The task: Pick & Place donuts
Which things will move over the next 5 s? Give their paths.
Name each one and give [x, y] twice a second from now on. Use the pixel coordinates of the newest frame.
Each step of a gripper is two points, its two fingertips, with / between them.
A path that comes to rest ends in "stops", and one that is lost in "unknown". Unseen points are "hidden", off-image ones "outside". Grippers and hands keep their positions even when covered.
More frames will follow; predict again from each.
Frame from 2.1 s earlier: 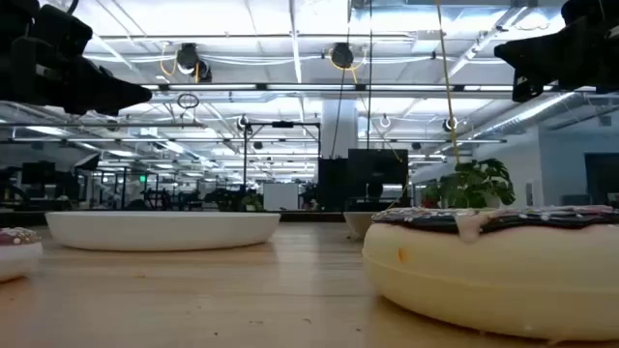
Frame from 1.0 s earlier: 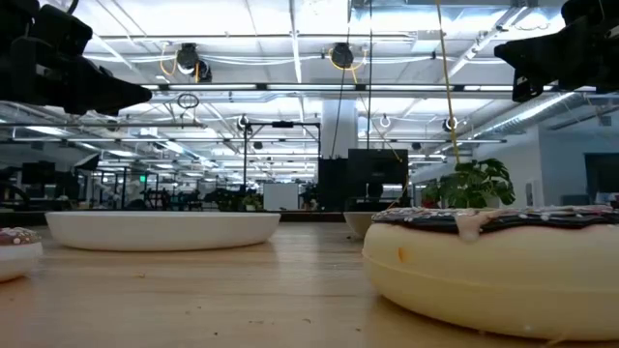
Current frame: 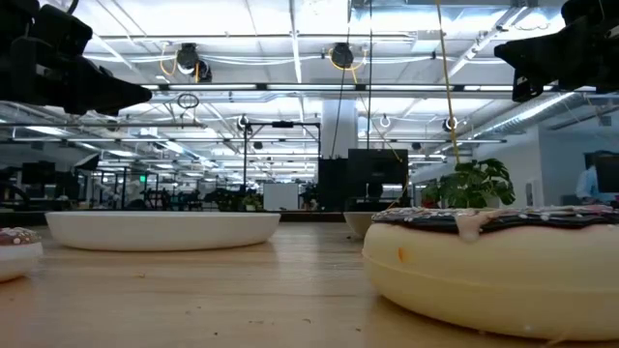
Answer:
robot's left gripper: [154, 94]/[151, 93] [154, 94]/[151, 93] [154, 94]/[151, 92] [154, 94]/[151, 92] [154, 88]/[152, 87] [155, 75]/[152, 73] [155, 67]/[153, 63] [158, 63]/[158, 59] [159, 68]/[159, 64] stops
robot's right gripper: [489, 78]/[489, 78] [489, 79]/[489, 79] [489, 78]/[489, 78] [489, 78]/[489, 78] [489, 79]/[489, 79] [489, 78]/[489, 78] [490, 94]/[490, 94] [491, 54]/[491, 54] outside outside outside

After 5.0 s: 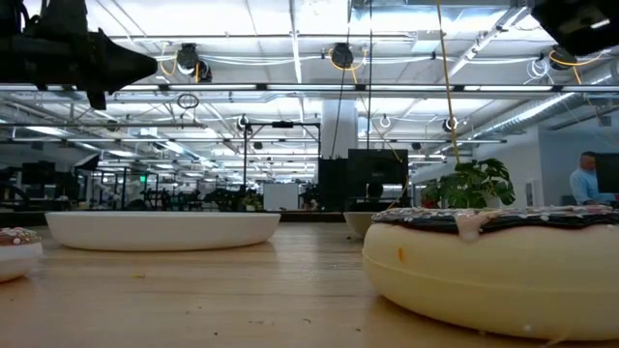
blue-frosted donut: hidden hidden hidden hidden hidden [464, 27] [445, 96] [456, 171] [461, 218] stops
robot's right gripper: outside outside outside outside outside [430, 34]/[429, 36] [438, 129]/[437, 129] [447, 217]/[446, 216] [471, 232]/[455, 224] [482, 191]/[450, 184] [556, 77]/[523, 94]

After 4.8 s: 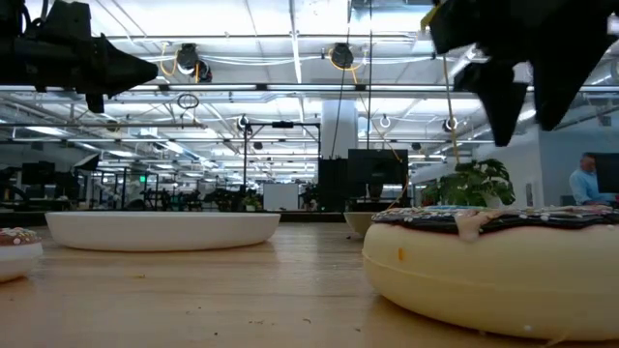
chocolate-frosted sprinkled donut: [515, 274] [515, 274] [515, 274] [515, 274] [515, 274] [515, 274] [515, 274] [515, 274] [513, 273] [503, 252] [472, 156]
robot's left gripper: [159, 74]/[160, 70] [159, 74]/[160, 70] [160, 84]/[161, 81] [161, 89]/[161, 86] [191, 47]/[191, 42] outside outside [515, 16]/outside [486, 156]/[574, 110] [465, 228]/[532, 238] [484, 309]/outside
robot's right gripper: [535, 130]/[499, 144] outside [557, 1]/[557, 1] [563, 55]/[563, 55] [562, 40]/[562, 40] [561, 26]/[561, 26] [561, 26]/[561, 26] [560, 16]/[560, 16] [559, 16]/[559, 16] [559, 16]/[558, 16] [559, 23]/[559, 23]

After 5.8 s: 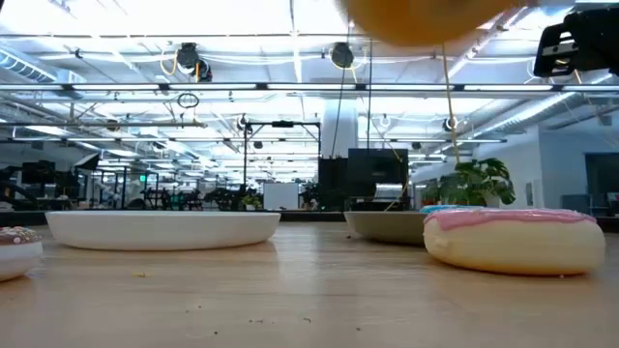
blue-frosted donut: [458, 221] [458, 221] [458, 221] [464, 221] [478, 221] [486, 221] stops
chocolate-frosted sprinkled donut: [424, 2] [401, 6] [387, 36] [405, 149] [409, 212] [413, 212] [415, 214] [416, 220] stops
tan plate: [458, 229] [458, 229] [458, 229] [459, 229] [464, 229] [468, 230] stops
robot's left gripper: outside outside [396, 38]/[397, 37] [396, 177]/[397, 177] [410, 214]/[411, 215] [413, 204]/[421, 210] [431, 111]/[441, 107] [304, 14]/[303, 12] [217, 24]/[216, 24] [195, 71]/[195, 70] [199, 77]/[199, 75]
robot's right gripper: [559, 23]/[559, 23] [560, 23]/[560, 23] [560, 22]/[560, 22] [557, 23]/[557, 23] [548, 32]/[548, 32] [548, 32]/[548, 32] [548, 32]/[548, 32] [548, 27]/[548, 27] [547, 19]/[547, 19] [546, 22]/[546, 22] outside

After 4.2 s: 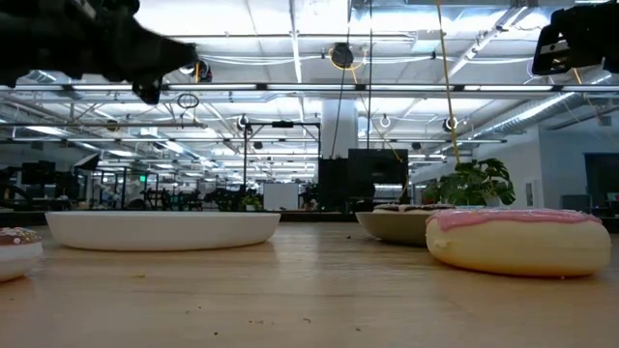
pink-frosted donut: [518, 243] [518, 243] [518, 243] [518, 243] [518, 243] [518, 243] [518, 243] [531, 233] [528, 108] [521, 66] [524, 127]
robot's left gripper: [198, 51]/[198, 51] [200, 79]/[200, 79] [200, 78]/[199, 75] [201, 68]/[201, 67] [201, 72]/[201, 68] stops
robot's right gripper: [547, 19]/[547, 19] [546, 8]/[546, 8] outside outside [453, 82]/[447, 85] [541, 160]/[474, 167] [580, 243]/[494, 230] [556, 287]/[511, 274] [509, 72]/[505, 74] [528, 73]/[527, 74] [517, 179]/[516, 179]

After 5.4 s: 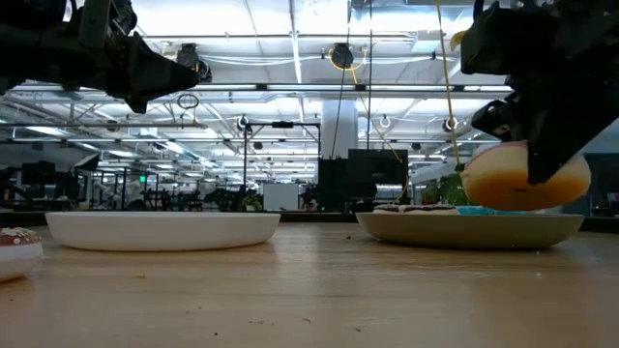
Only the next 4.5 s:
blue-frosted donut: [486, 221] [479, 208] hidden hidden hidden hidden hidden hidden hidden hidden
chocolate-frosted sprinkled donut: [416, 220] [416, 198] [409, 211] [404, 220] [404, 220] [404, 220] [404, 220] [404, 220] [406, 220] [412, 220]
pink-frosted donut: [526, 176] [535, 208] [521, 200] [509, 194] [496, 193] [495, 194] [496, 195] [496, 195] [499, 196] [506, 197]
tan plate: [470, 230] [464, 215] [457, 223] [452, 230] [452, 230] [452, 230] [452, 230] [452, 230] [453, 230] [458, 230]
robot's right gripper: [514, 183]/[513, 184] [525, 226]/[523, 226] [522, 210]/[505, 211] [522, 211]/[488, 212] [517, 179]/[477, 185] [531, 167]/[490, 173] [506, 138]/[474, 145] [501, 137]/[483, 141] [489, 166]/[489, 166] [497, 176]/[497, 176]

